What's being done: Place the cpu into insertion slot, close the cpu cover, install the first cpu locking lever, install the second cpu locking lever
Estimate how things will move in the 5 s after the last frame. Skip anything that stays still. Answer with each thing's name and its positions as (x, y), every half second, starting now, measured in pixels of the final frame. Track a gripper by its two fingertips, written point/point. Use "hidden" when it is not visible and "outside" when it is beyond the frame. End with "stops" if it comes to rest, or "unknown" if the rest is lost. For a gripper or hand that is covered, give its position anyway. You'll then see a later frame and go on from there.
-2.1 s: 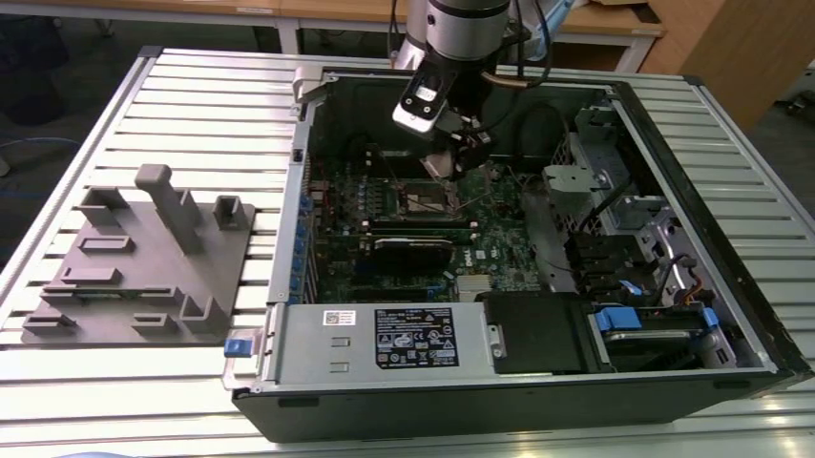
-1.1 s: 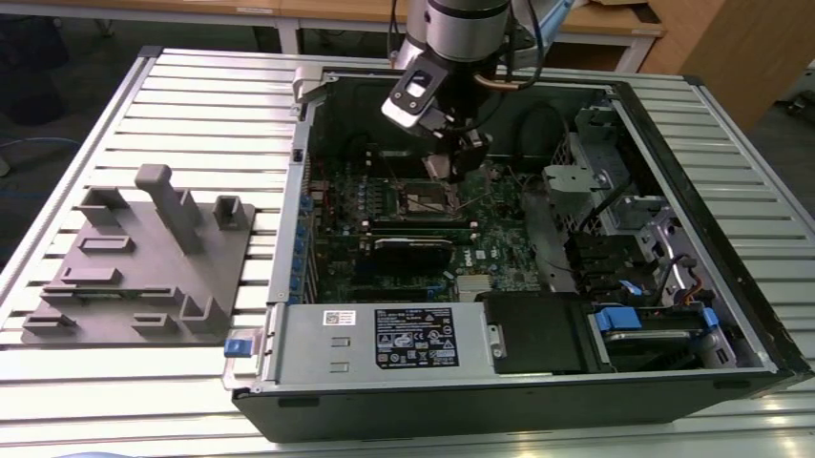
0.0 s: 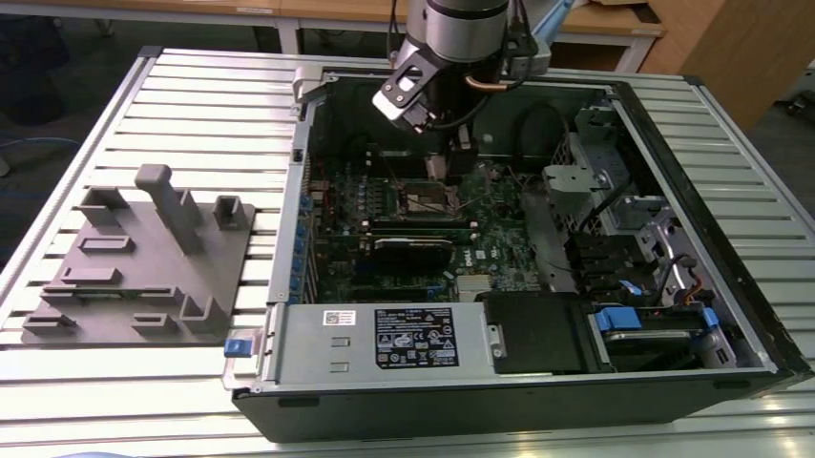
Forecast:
cpu chip: (444, 167) (443, 167) (442, 167) (441, 167) (437, 168) (435, 170) (434, 172) stops
gripper: (452, 185)/(447, 161) (451, 185)/(447, 161) (449, 185)/(446, 161) (446, 184)/(442, 160) (443, 186)/(439, 162) (441, 188)/(438, 164) (439, 190)/(436, 166) stops

